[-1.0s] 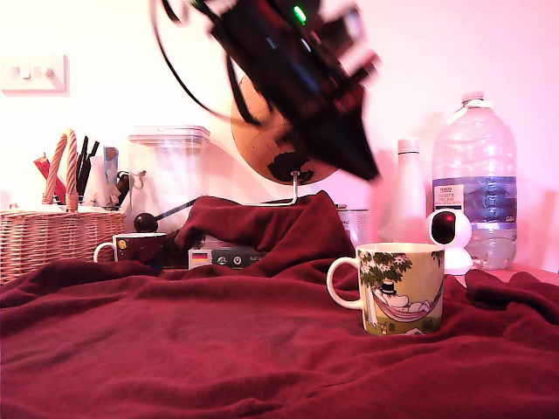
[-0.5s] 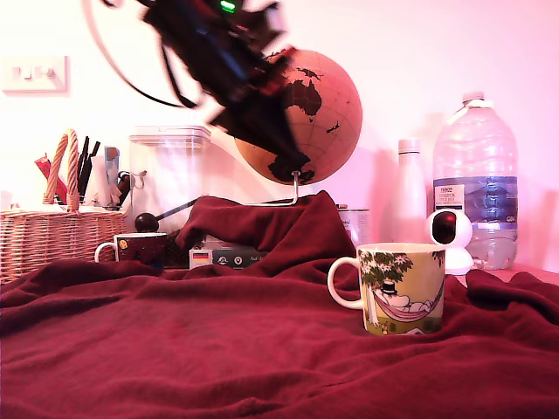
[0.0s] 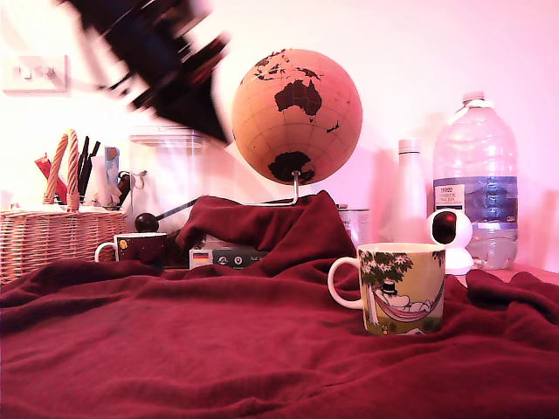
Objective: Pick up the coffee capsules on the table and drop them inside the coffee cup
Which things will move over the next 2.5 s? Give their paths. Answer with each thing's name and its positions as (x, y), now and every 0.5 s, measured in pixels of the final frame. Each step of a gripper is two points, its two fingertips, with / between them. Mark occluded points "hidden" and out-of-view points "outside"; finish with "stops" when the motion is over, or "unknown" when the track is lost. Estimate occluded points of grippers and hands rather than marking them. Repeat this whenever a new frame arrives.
gripper: (225, 146)/(226, 146) (120, 171)/(120, 171) (42, 209)/(43, 209) outside outside outside

